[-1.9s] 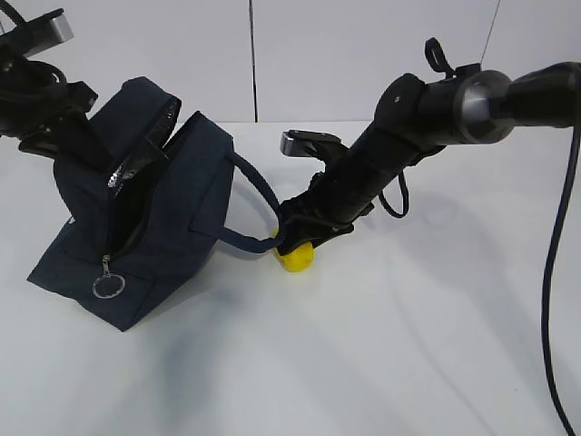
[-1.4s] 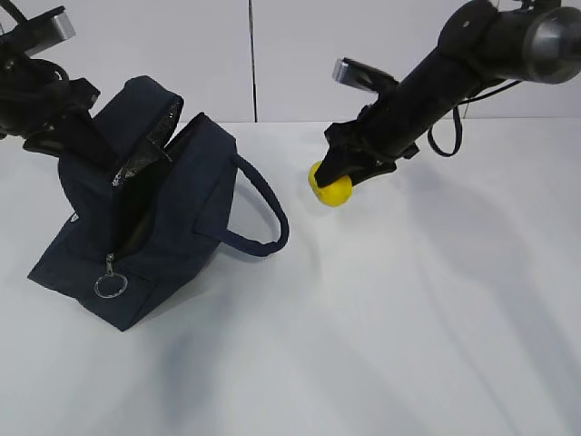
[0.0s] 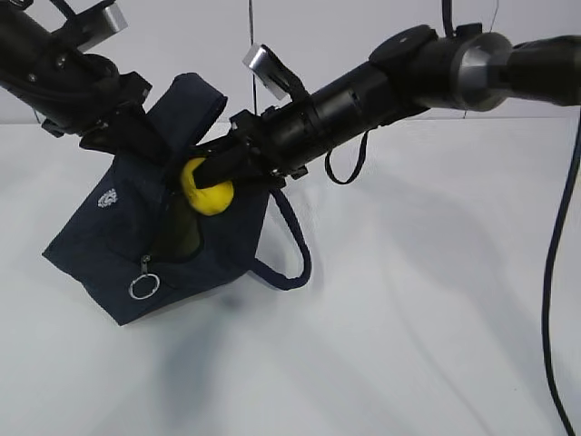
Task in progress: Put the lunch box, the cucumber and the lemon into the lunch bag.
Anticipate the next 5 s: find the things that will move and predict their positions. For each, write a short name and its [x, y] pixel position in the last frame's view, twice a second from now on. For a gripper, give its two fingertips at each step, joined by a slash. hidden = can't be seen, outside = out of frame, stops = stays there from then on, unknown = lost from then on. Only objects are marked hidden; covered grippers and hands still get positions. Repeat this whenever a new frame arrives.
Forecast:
yellow lemon: [207, 186] [190, 194] [174, 202] [157, 210] [156, 211] [156, 211] hidden hidden hidden hidden hidden
navy lunch bag: [165, 209] [165, 209] [165, 209] [165, 209] [165, 209] [164, 210] [176, 205] [192, 200] [239, 185] [277, 191] [284, 198]
robot's left gripper: [178, 159]/[179, 158] [178, 159]/[179, 159] [178, 160]/[179, 159] [178, 161]/[179, 160] [177, 162]/[179, 162] [177, 163]/[179, 162] [179, 163]/[180, 162] [204, 159]/[206, 158] [239, 145]/[241, 143] [282, 169]/[283, 168] [285, 174]/[287, 172]
robot's right gripper: [197, 181]/[214, 189] [183, 165]/[205, 178] [202, 157]/[222, 172] [261, 167]/[281, 179] [266, 178]/[287, 192] [236, 214]/[257, 228] [240, 219]/[241, 220] [260, 190]/[261, 190] [292, 157]/[293, 157] [321, 151]/[321, 151] [326, 163]/[327, 163]

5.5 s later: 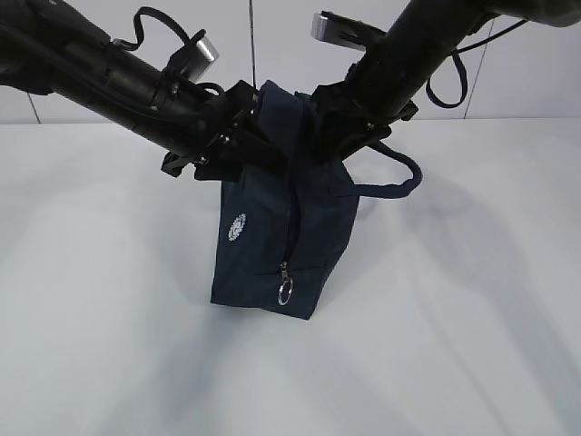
robot's left gripper: [280, 180]/[294, 168] [245, 156]/[260, 142] [209, 114]/[225, 102] [158, 21]/[177, 12] outside outside outside outside outside outside outside
robot's right gripper: [315, 159]/[327, 159] [304, 140]/[323, 140] [293, 47]/[315, 51] outside outside outside outside outside [557, 230]/[579, 212] [415, 247]/[435, 233] [305, 304]/[330, 289]

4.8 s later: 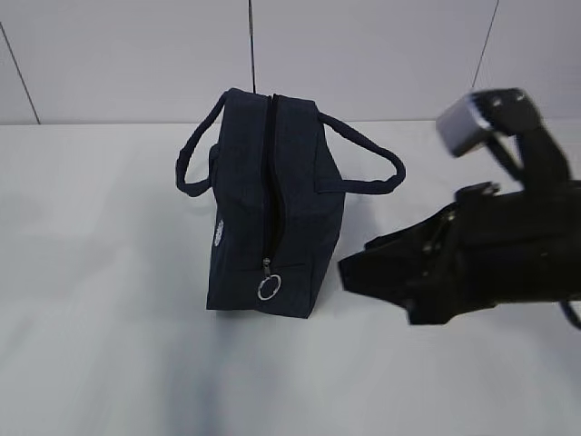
robot's right gripper: [342, 278]/[363, 262] [270, 306]/[298, 295] [236, 293]/[272, 291] [234, 295]/[268, 298] [250, 288]/[276, 291] [260, 289]/[267, 290] [275, 288]/[275, 288] [284, 275]/[284, 275] [283, 255]/[283, 255] [277, 250]/[277, 250] [244, 294]/[273, 284]

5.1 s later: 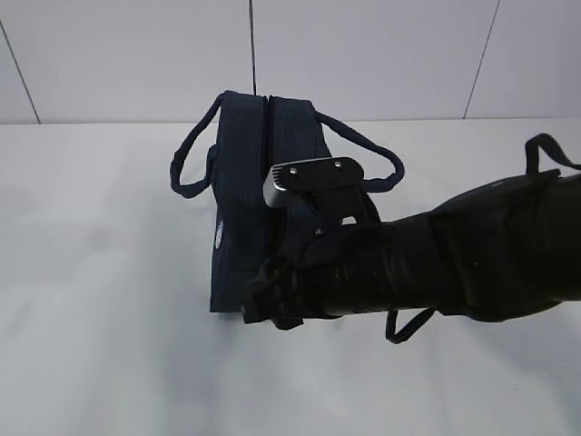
navy lunch bag: [273, 206] [273, 206] [273, 206] [273, 205] [261, 195] [261, 195] [265, 194] [270, 192] stops
robot's left gripper: outside outside outside outside outside outside outside outside outside outside [83, 192]/[98, 193]
robot's right gripper: [244, 300]/[274, 288] [255, 300]/[287, 291] [244, 296]/[276, 290] [250, 295]/[262, 293] [250, 267]/[250, 267] [247, 244]/[247, 244] [249, 228]/[249, 228] [261, 197]/[261, 197] [274, 183]/[274, 183] [272, 164]/[272, 164] [271, 162]/[271, 162]

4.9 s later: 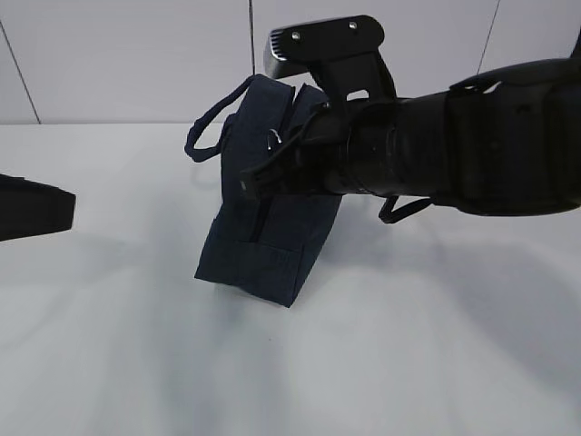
navy lunch bag: [274, 190] [273, 190] [272, 190] [269, 190] [268, 190] [271, 193] [270, 200] [265, 208] [256, 222] [246, 238] [235, 260]
robot's left gripper: [59, 190]/[74, 190] [137, 185]/[150, 193] [162, 191]/[188, 210] [204, 194]/[229, 213] [213, 194]/[233, 207] [233, 200]/[233, 200] [235, 220]/[235, 220] [233, 228]/[233, 228] [222, 235]/[223, 235] [216, 247]/[216, 247] [204, 265]/[204, 265]
robot's right gripper: [272, 163]/[272, 163] [268, 163]/[268, 163] [266, 163]/[266, 163] [258, 164]/[258, 164] [258, 165]/[258, 165] [258, 165]/[258, 165] [258, 157]/[258, 157] [257, 128]/[257, 128] [261, 126]/[261, 126] [270, 123]/[270, 123] [283, 118]/[283, 118]

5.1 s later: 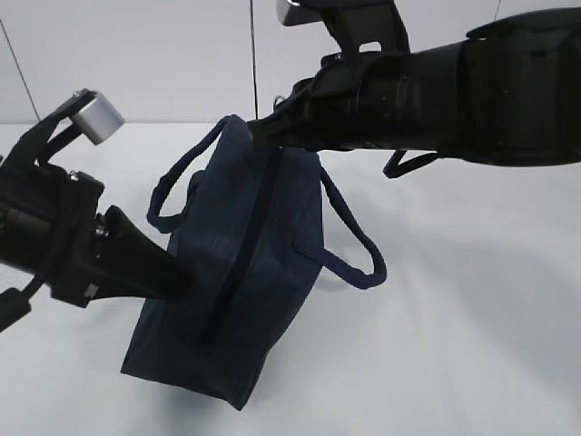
navy lunch bag: [233, 263] [226, 278] [223, 276] [218, 275] [210, 274] [208, 274] [208, 274] [207, 274] [203, 272] [199, 246] [202, 228]
robot's left gripper: [200, 276]/[200, 276] [184, 312]/[184, 312] [186, 284]/[192, 289] [143, 247]/[158, 254] [109, 114]/[128, 109] [158, 139]/[177, 133] [195, 166]/[216, 163] [223, 190]/[228, 190] [215, 199]/[215, 199] [217, 165]/[217, 165] [230, 165]/[230, 165]
robot's right gripper: [284, 118]/[284, 118] [272, 133]/[272, 133] [266, 132]/[266, 132] [262, 132]/[262, 132] [257, 133]/[257, 133] [256, 133]/[256, 133] [256, 133]/[256, 133] [256, 133]/[256, 133] [264, 128]/[265, 127] [281, 113]/[281, 113] [287, 108]/[287, 108]

